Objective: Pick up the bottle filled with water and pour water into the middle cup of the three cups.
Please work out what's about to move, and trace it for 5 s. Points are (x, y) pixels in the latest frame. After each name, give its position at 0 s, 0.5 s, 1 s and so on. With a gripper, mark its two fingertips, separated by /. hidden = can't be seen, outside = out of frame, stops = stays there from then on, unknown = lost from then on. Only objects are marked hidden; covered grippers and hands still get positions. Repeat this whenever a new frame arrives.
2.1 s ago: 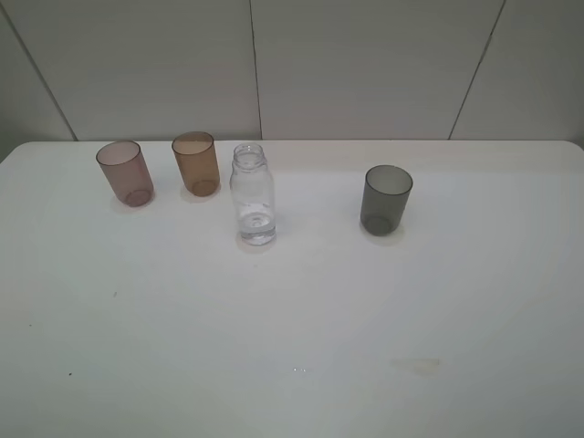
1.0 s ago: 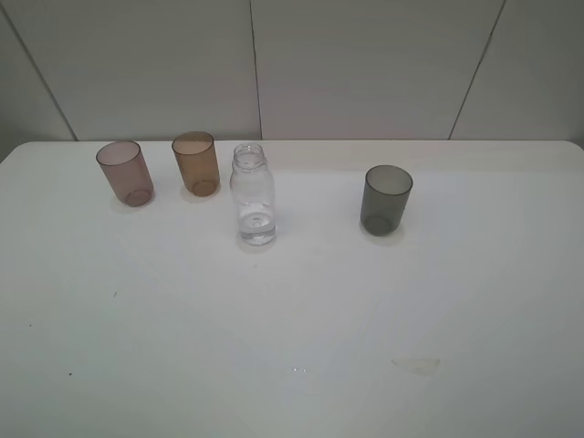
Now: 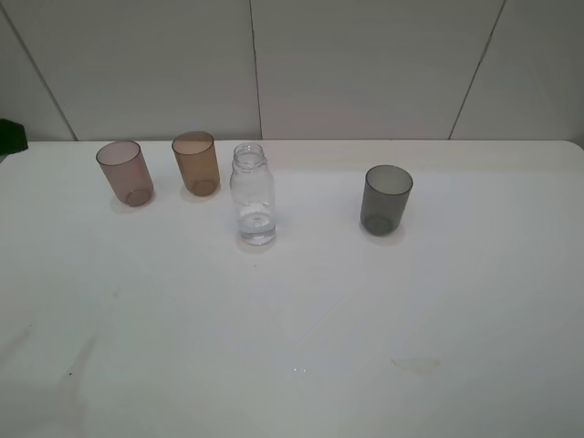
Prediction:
clear plastic bottle: (253, 195) (253, 195) (253, 195) (253, 195) (253, 195) (253, 195) (256, 193) (258, 193) (256, 188) (235, 159) (175, 109)
black robot gripper: (0, 132)/(26, 137) (62, 150)/(103, 161) (123, 168)/(179, 184) (185, 186)/(255, 208) (206, 185)/(278, 203) (224, 183)/(293, 199) (232, 183)/(298, 198) (239, 185)/(290, 196) (237, 180)/(287, 191) (214, 150)/(265, 163) (154, 96)/(205, 115)

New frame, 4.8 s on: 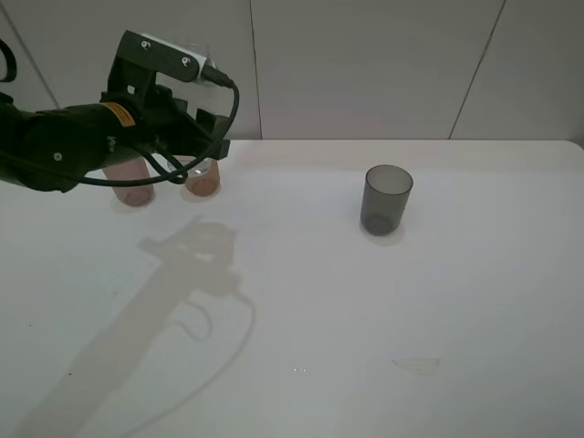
clear plastic bottle: (196, 114) (133, 99) (116, 88) (86, 85) (83, 84) (86, 80) (94, 82) (102, 84) stops
black robot gripper: (173, 106)/(227, 121) (114, 75)/(159, 102) (100, 62)/(142, 92) (68, 58)/(108, 92) (67, 57)/(106, 92) (79, 52)/(108, 95) (92, 54)/(111, 102) (105, 58)/(114, 109) (111, 60)/(113, 112) (110, 60)/(106, 113) (112, 60)/(106, 113)

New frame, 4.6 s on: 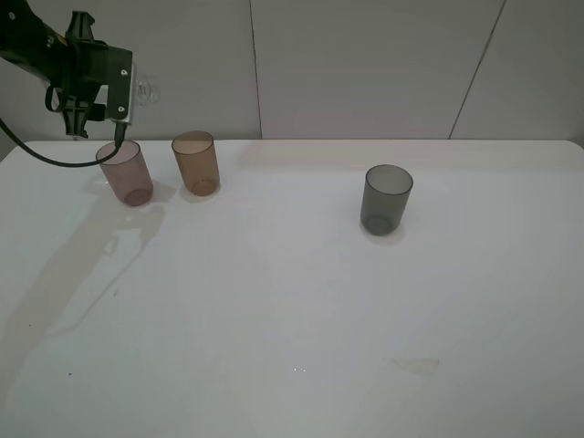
clear plastic bottle: (100, 86) (103, 85) (105, 84) (108, 83) (111, 82) (113, 81) (116, 73) (115, 71) (116, 69) (121, 70) (129, 78)
black robot gripper: (109, 60)/(105, 113) (113, 59)/(106, 113) (116, 59)/(107, 112) (119, 58)/(109, 111) (122, 56)/(111, 110) (125, 55)/(113, 108) (130, 48)/(115, 100) (133, 48)/(113, 98) (138, 49)/(113, 97) (146, 53)/(118, 98) (155, 64)/(123, 107)

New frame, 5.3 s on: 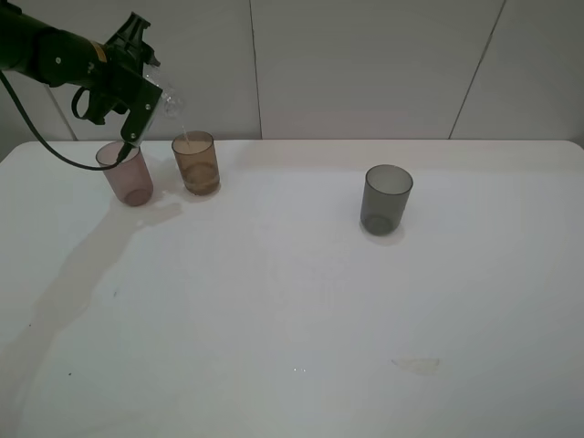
clear plastic bottle: (134, 78) (147, 78) (149, 60) (151, 43) (177, 28) (228, 80) (237, 118) (247, 153) (257, 188) (261, 208) (258, 209)
black robot gripper: (160, 65)/(127, 108) (175, 61)/(139, 106) (168, 40)/(147, 89) (162, 19)/(155, 72) (170, 12)/(200, 60) (213, 68)/(261, 94) (214, 110)/(270, 120) (226, 143)/(279, 157) (238, 176)/(288, 195) (240, 184)/(294, 206) (229, 161)/(297, 183)

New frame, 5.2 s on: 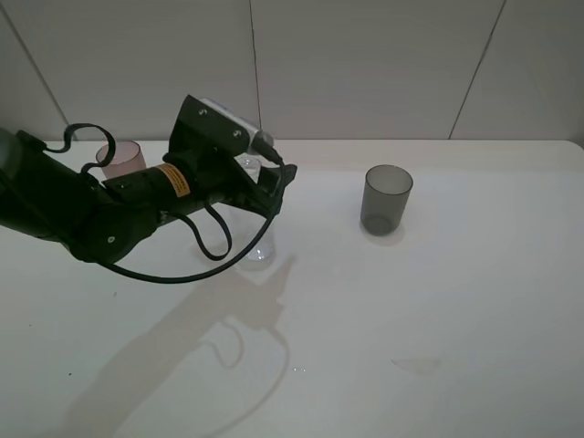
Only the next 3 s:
black robot gripper: (224, 146)/(297, 169) (117, 89)/(216, 109) outside outside outside outside outside

